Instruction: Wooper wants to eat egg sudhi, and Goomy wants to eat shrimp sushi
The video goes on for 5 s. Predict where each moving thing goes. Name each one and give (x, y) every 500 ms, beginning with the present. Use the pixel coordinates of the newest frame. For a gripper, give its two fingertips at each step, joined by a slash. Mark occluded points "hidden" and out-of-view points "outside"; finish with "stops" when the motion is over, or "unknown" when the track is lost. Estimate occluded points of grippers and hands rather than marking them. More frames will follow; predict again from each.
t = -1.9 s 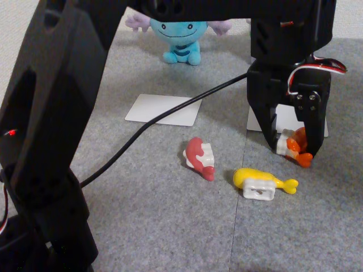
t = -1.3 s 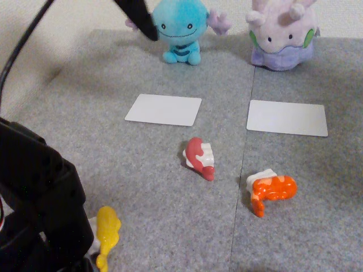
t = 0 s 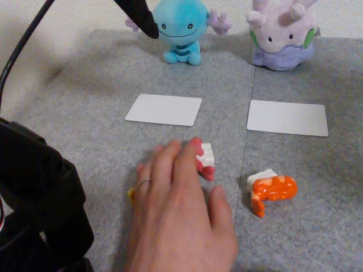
gripper: (151, 17)/(287, 16) (150, 17)/(286, 14) (93, 53)/(212, 51) (92, 97)/(199, 94) (108, 114)/(171, 114) (108, 114)/(170, 115) (114, 115)/(179, 111) (127, 152)/(192, 150) (136, 155)/(197, 157) (129, 187)/(189, 190) (132, 192)/(160, 194)

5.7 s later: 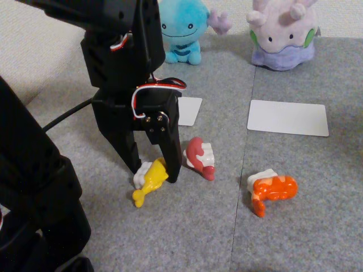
yellow egg sushi toy: (151, 180) (151, 154) (152, 129) (151, 113) (151, 103) (152, 107) stops
gripper: (136, 189)/(148, 190) (137, 188)/(148, 189) (141, 154)/(152, 154) (160, 105)/(171, 105) (157, 97)/(166, 96) (150, 112)/(159, 111) (152, 111)/(188, 110) (140, 54)/(216, 48) (243, 75)/(349, 100) (255, 152)/(350, 204) (260, 165)/(320, 201)

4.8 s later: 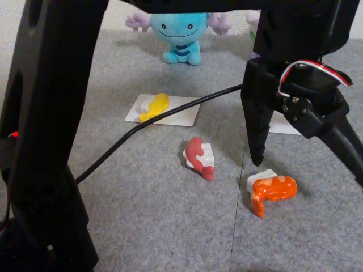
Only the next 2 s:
orange shrimp sushi toy: (271, 190) (271, 190) (264, 186) (254, 180) (247, 176)
gripper: (262, 159)/(352, 211) (243, 188)/(294, 223) (237, 182)/(255, 192) (238, 183)/(248, 188) (233, 156)/(242, 161)

